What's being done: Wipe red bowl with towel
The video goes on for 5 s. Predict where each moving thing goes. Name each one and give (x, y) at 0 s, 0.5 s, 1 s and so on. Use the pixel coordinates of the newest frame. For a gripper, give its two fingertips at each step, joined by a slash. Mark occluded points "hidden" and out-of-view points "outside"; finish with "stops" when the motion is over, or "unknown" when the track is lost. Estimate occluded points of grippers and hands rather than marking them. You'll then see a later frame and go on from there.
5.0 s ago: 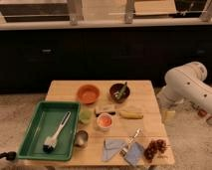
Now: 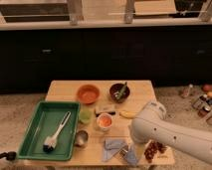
robot's right gripper: (138, 157)/(130, 129) (135, 157)/(127, 130) (132, 158)/(125, 130) (129, 158)/(123, 131) (129, 158)/(123, 131) (129, 159)/(123, 131) (128, 158)/(122, 131) (127, 159)/(122, 132) (126, 158)/(121, 132) (123, 161)/(117, 134) (117, 163)/(112, 137)

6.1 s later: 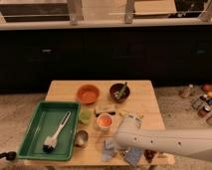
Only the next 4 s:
blue folded towel: (112, 148) (112, 149) (112, 150) (112, 151) (113, 151) (113, 152) (113, 153) stops
robot's right gripper: (116, 153)/(114, 145) (116, 154)/(114, 143) (118, 162)/(112, 136) (117, 163)/(111, 137) (117, 164)/(112, 139) (117, 158)/(113, 142) (116, 152)/(116, 149) (117, 151)/(116, 148) (117, 148)/(117, 145)

